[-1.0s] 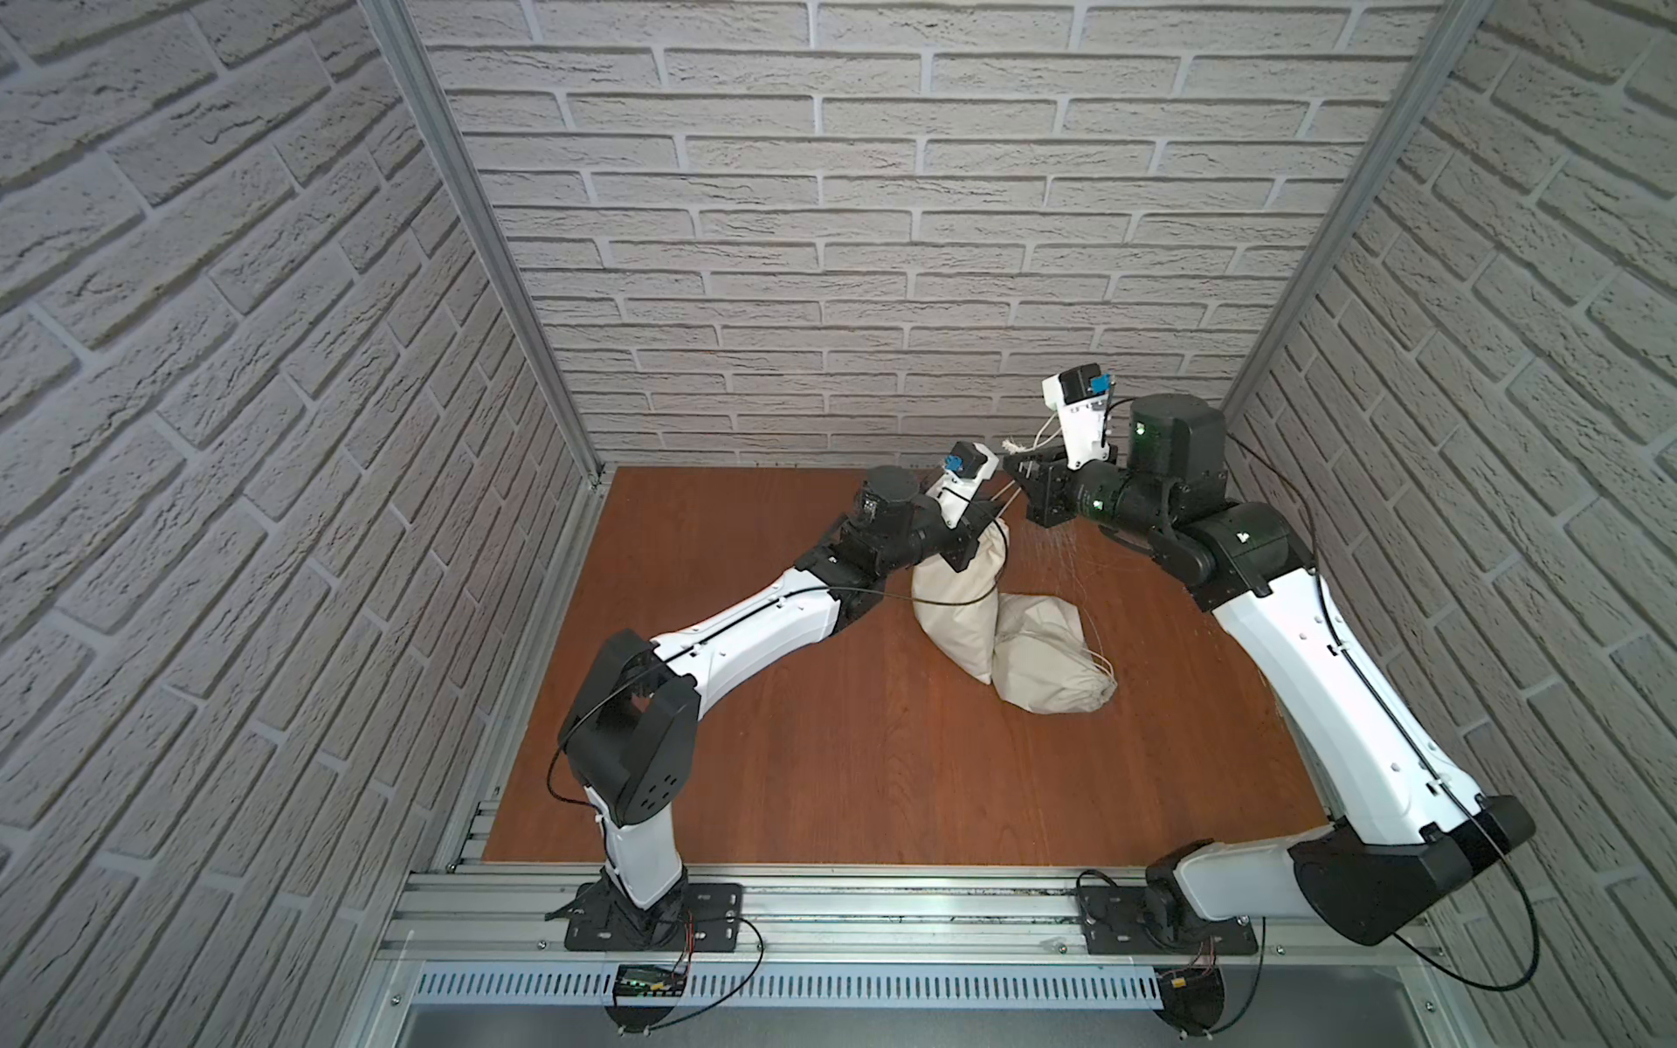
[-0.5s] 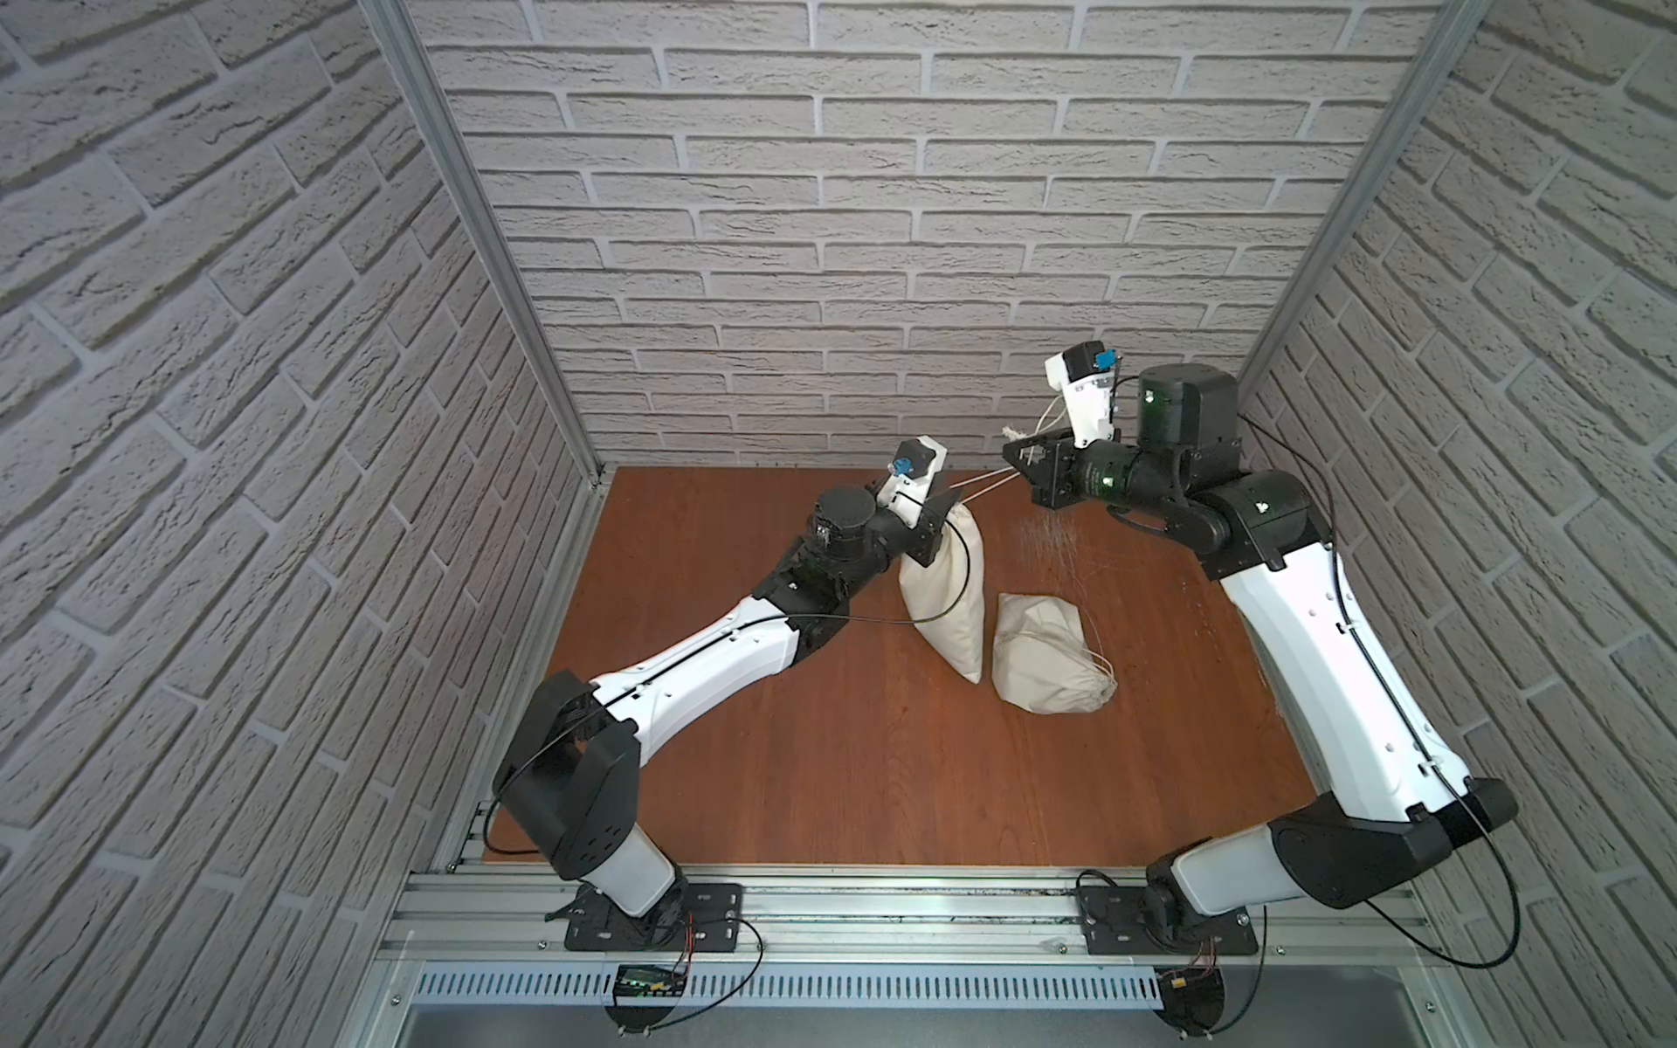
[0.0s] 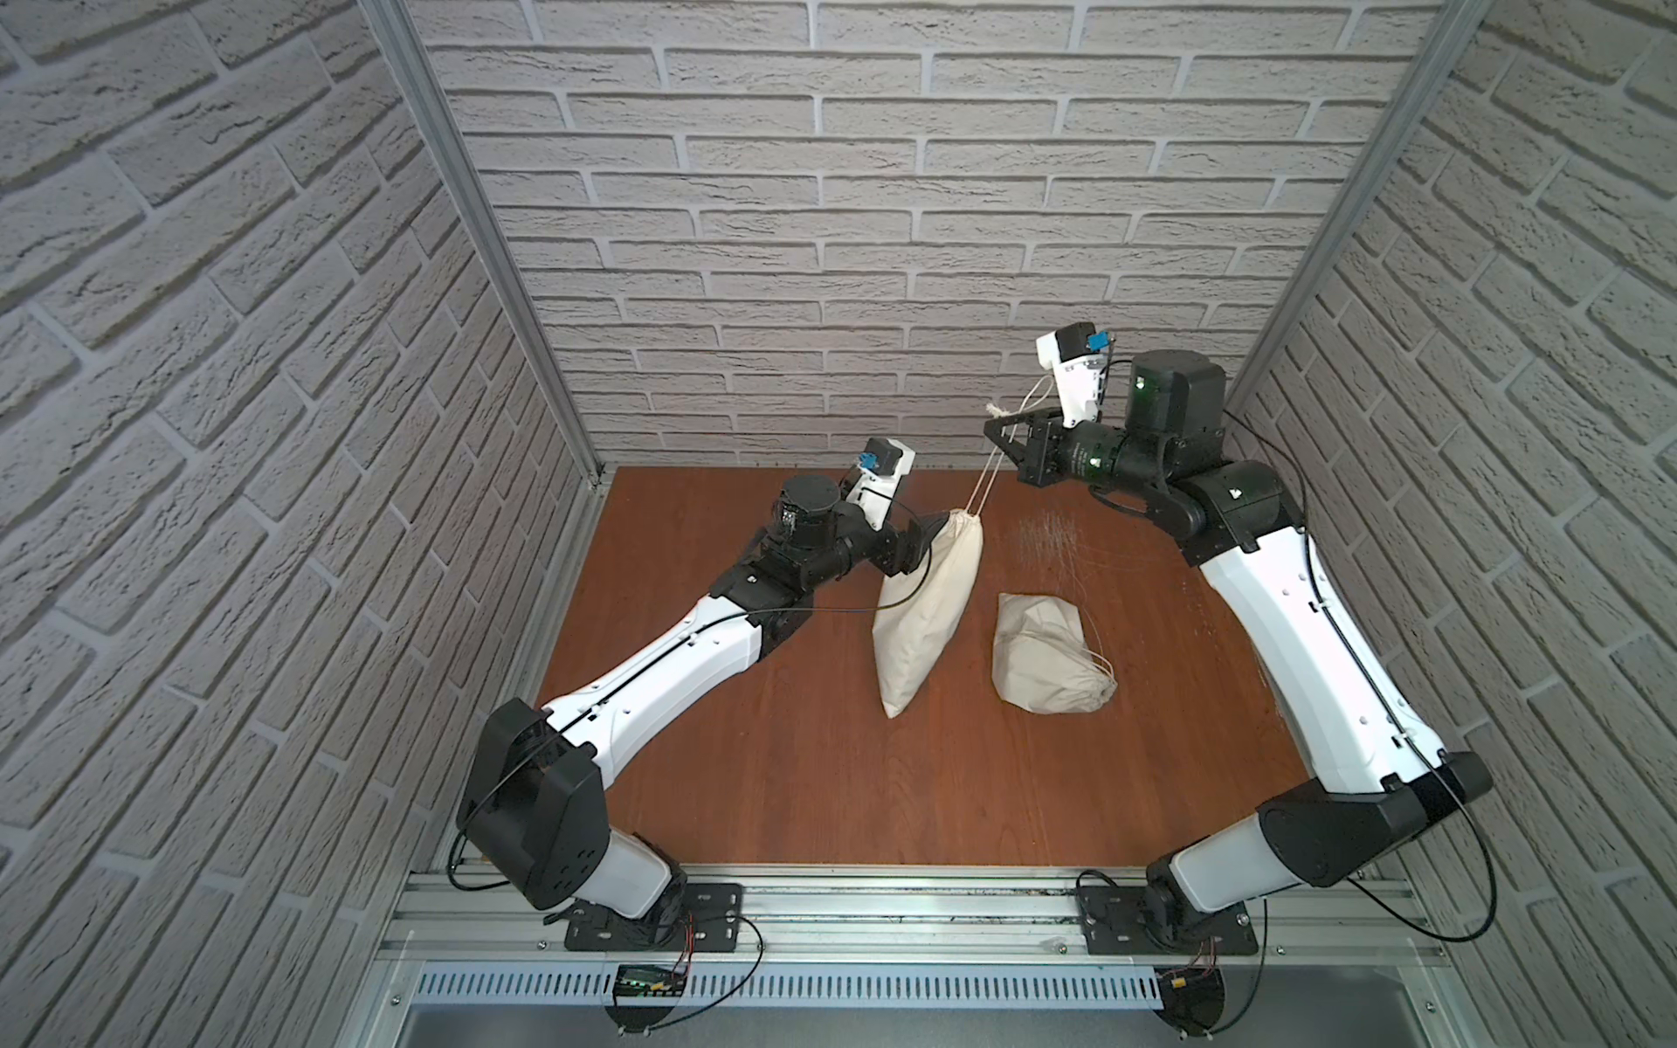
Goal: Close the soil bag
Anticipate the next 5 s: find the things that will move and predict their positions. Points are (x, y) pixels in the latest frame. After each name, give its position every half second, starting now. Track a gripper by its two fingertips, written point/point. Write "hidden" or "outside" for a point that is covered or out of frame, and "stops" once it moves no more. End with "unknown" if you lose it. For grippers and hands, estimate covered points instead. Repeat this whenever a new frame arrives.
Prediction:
cream drawstring soil bag: (925, 608) (978, 595) (956, 595) (968, 601) (960, 575) (934, 562) (905, 553) (892, 551) (900, 561) (908, 570) (912, 574)
left gripper: (949, 527)/(935, 516) (961, 512)/(946, 506) (996, 507)/(985, 497) (1004, 512)/(991, 501) (960, 478)/(946, 470) (953, 497)/(941, 487) (958, 532)/(947, 520) (962, 555)/(952, 542) (963, 562)/(952, 549) (964, 569)/(953, 555) (974, 571)/(963, 557)
right gripper: (985, 430)/(988, 422) (988, 422)/(990, 414) (988, 422)/(990, 414) (996, 436)/(999, 429) (1000, 440)/(1003, 432) (1011, 472)/(1014, 465) (1025, 513)/(1027, 505) (1033, 531)/(1036, 523) (1035, 515)/(1038, 507) (1037, 499)/(1040, 491) (1044, 500)/(1046, 493)

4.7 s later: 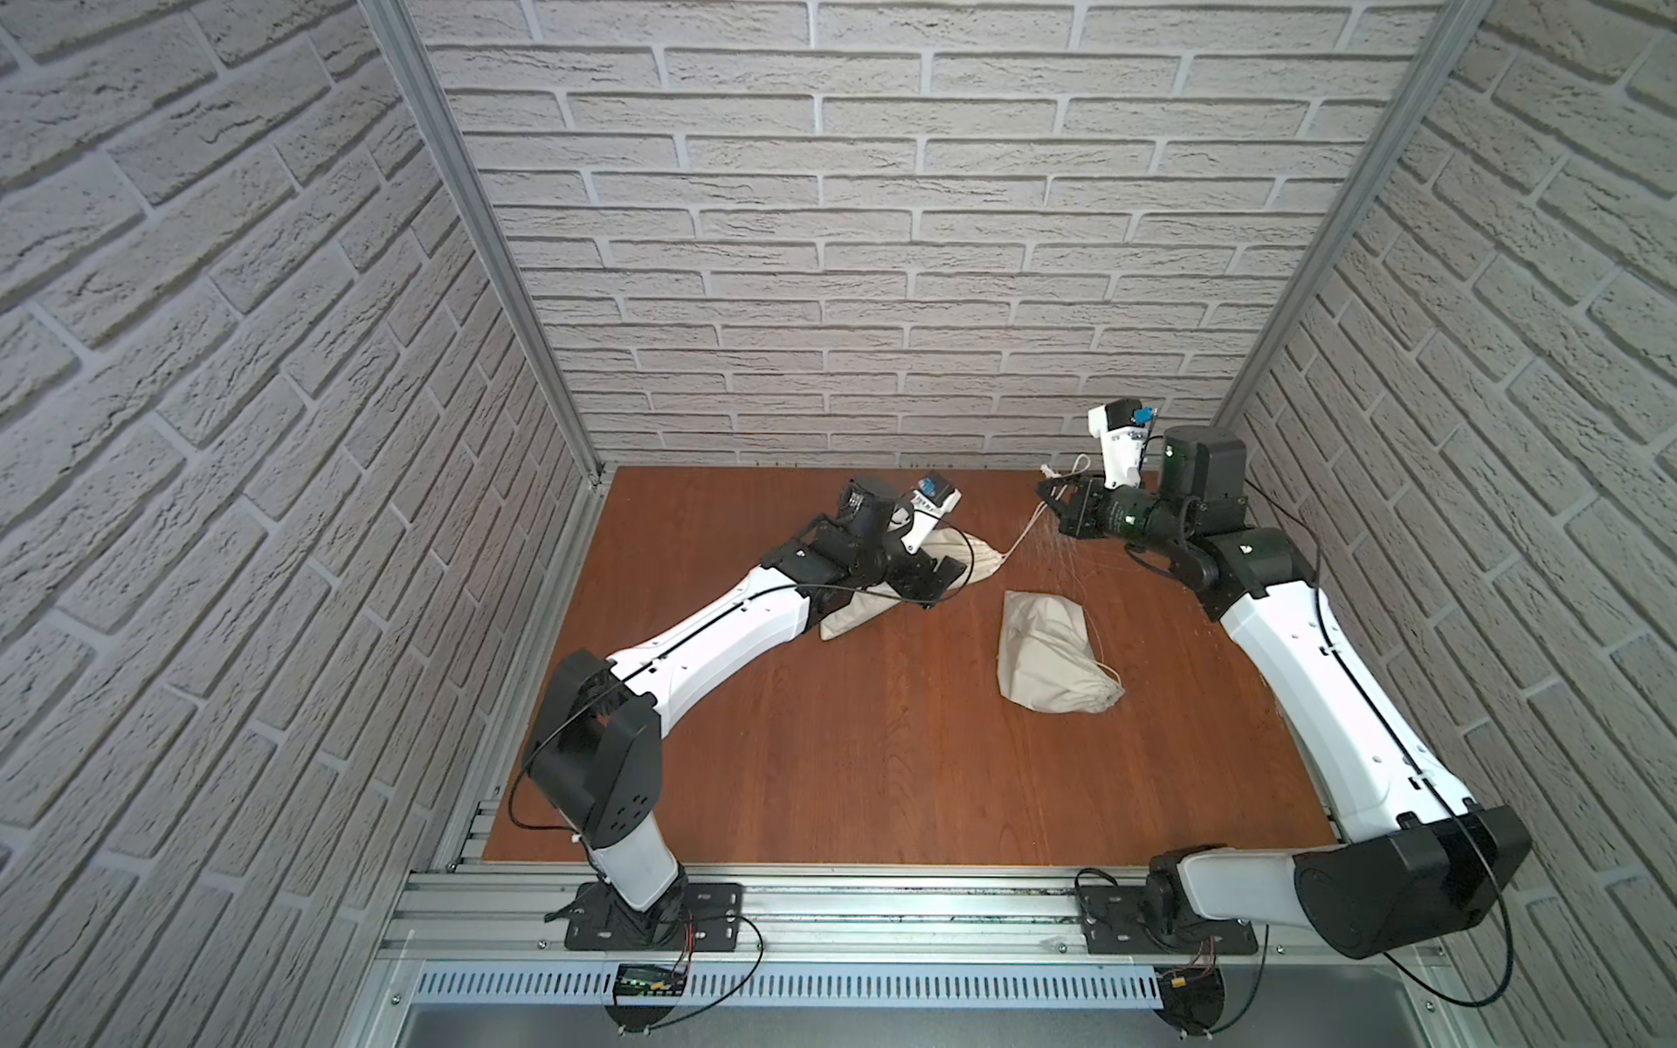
cream drawstring soil bag: (912, 574) (913, 575) (914, 576) (913, 578) (908, 585) (879, 587) (898, 595) stops
left gripper: (964, 571)/(954, 558) (981, 570)/(970, 557) (998, 569)/(986, 556) (1003, 570)/(990, 557) (960, 580)/(951, 564) (916, 575)/(908, 560) (812, 653)/(800, 646) (810, 659)/(795, 653) (761, 655)/(713, 657) (694, 655)/(605, 665) (702, 637)/(614, 645)
right gripper: (1038, 493)/(1040, 485) (1048, 506)/(1051, 498) (1058, 519)/(1061, 511) (1063, 533)/(1066, 525) (1048, 552)/(1051, 544) (1016, 558)/(1019, 550) (1072, 558)/(1074, 550) (1085, 569)/(1088, 561) (1074, 604)/(1078, 587) (1061, 645)/(1066, 616) (1064, 646)/(1068, 613)

